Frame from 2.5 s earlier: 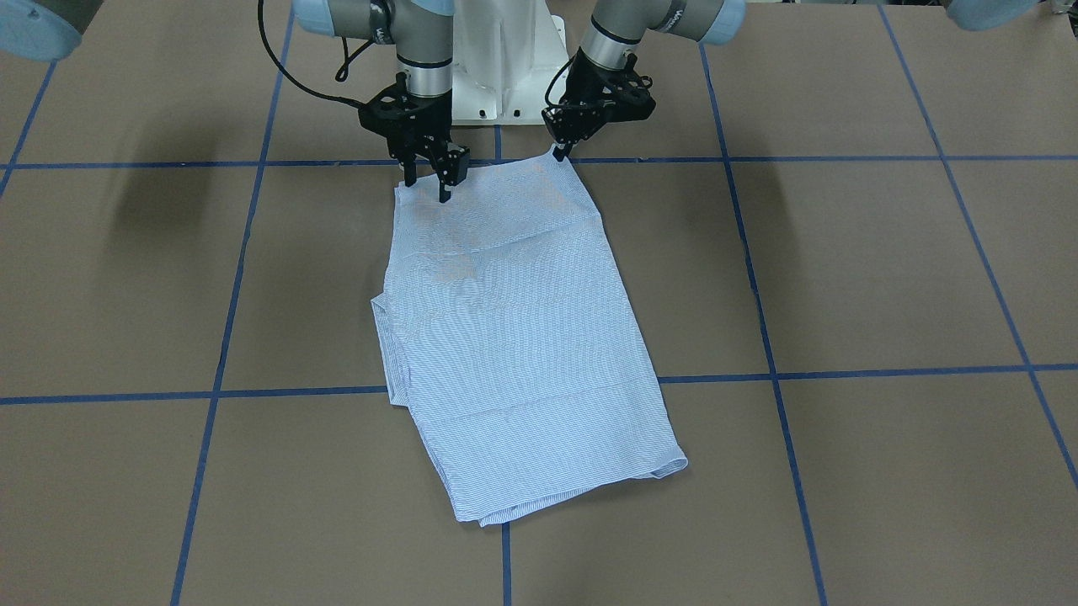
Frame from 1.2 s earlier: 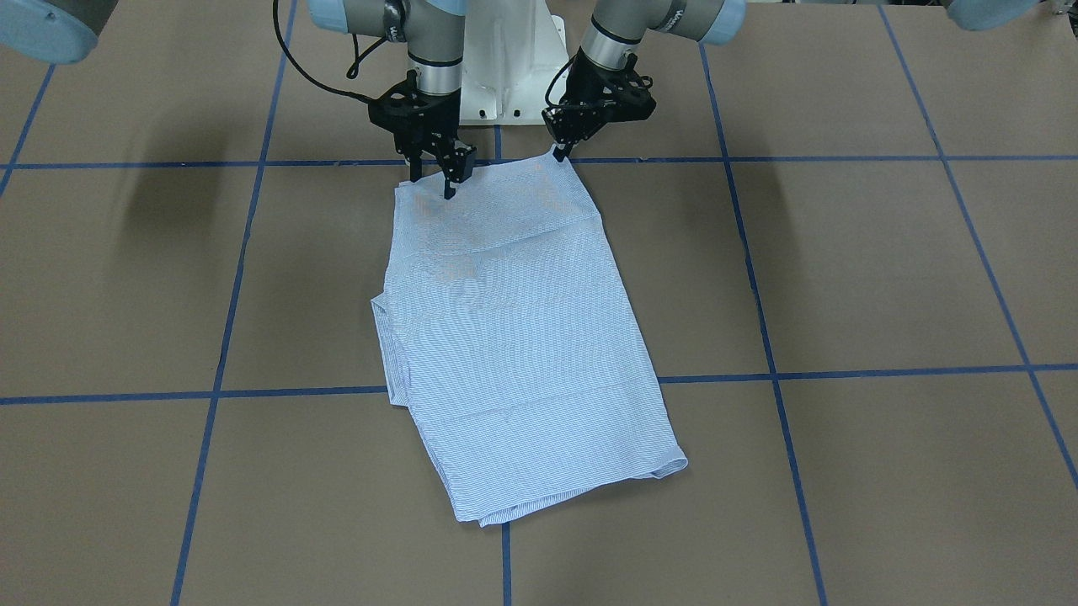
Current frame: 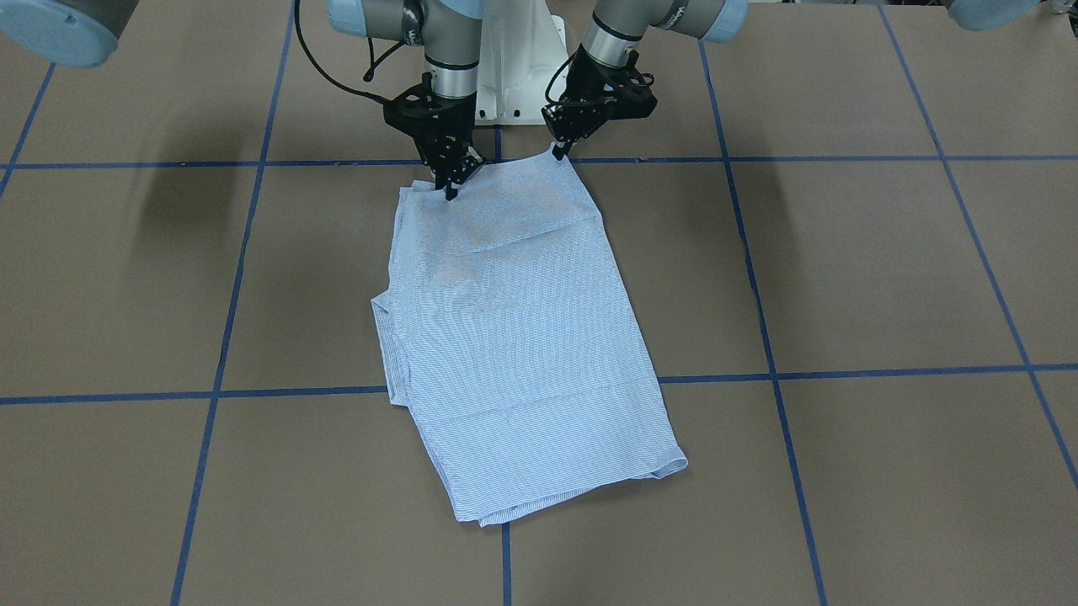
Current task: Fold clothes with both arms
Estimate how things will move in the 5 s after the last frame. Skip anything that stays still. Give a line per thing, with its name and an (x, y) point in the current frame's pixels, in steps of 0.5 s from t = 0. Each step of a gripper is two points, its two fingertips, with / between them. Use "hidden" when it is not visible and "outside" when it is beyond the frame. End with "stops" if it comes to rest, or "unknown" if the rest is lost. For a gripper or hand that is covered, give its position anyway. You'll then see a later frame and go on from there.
light blue striped shirt: (520, 343) (520, 338) (519, 332) (519, 318) (519, 295) (519, 272) (521, 269) (526, 284) (531, 300) (534, 309) (534, 312)
robot's left gripper: (558, 159)/(558, 159) (558, 159)/(558, 159) (554, 151)/(554, 151) (552, 90)/(552, 90) (572, 45)/(572, 45) (589, 136)/(589, 136) (619, 209)/(618, 209) (634, 301)/(634, 301) (643, 335)/(643, 335) (649, 342)/(649, 342) (665, 345)/(636, 349)
robot's right gripper: (450, 198)/(442, 193) (449, 198)/(447, 196) (452, 188)/(451, 187) (439, 131)/(437, 131) (421, 92)/(419, 91) (451, 162)/(449, 162) (471, 228)/(468, 228) (498, 298)/(496, 297) (508, 336)/(505, 335) (516, 353)/(513, 352) (523, 363)/(500, 357)

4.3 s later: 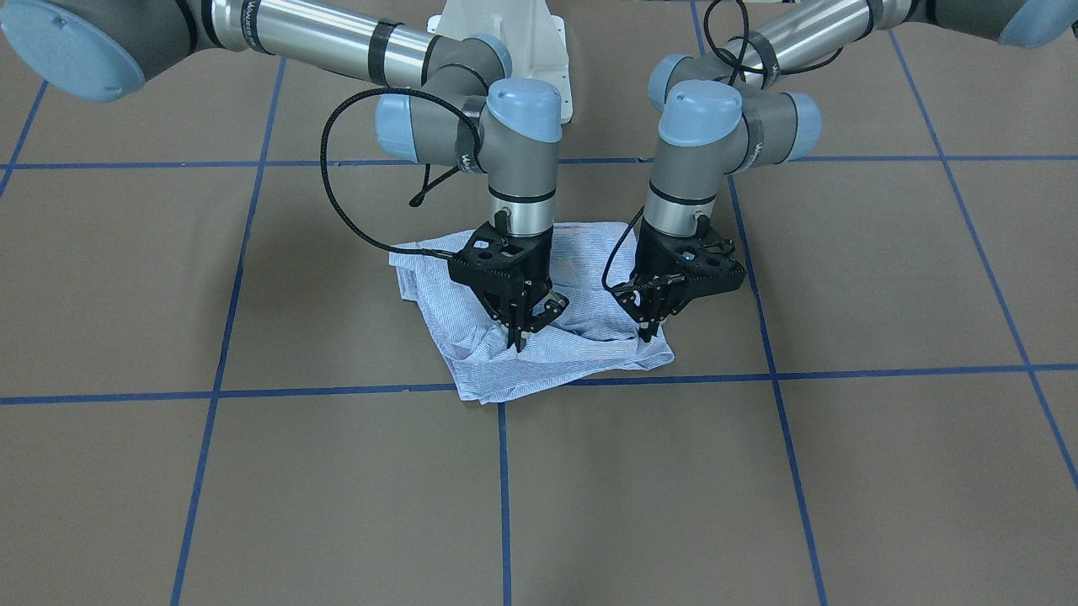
robot's left gripper: (647, 339)/(646, 339) (650, 347)/(649, 347) (688, 341)/(633, 341) (799, 302)/(731, 290) (1026, 262)/(942, 243) outside outside outside stops
robot's right gripper: (517, 349)/(514, 348) (514, 357)/(510, 356) (534, 370)/(486, 358) (450, 339)/(376, 327) (139, 267)/(46, 271) outside outside outside outside outside outside

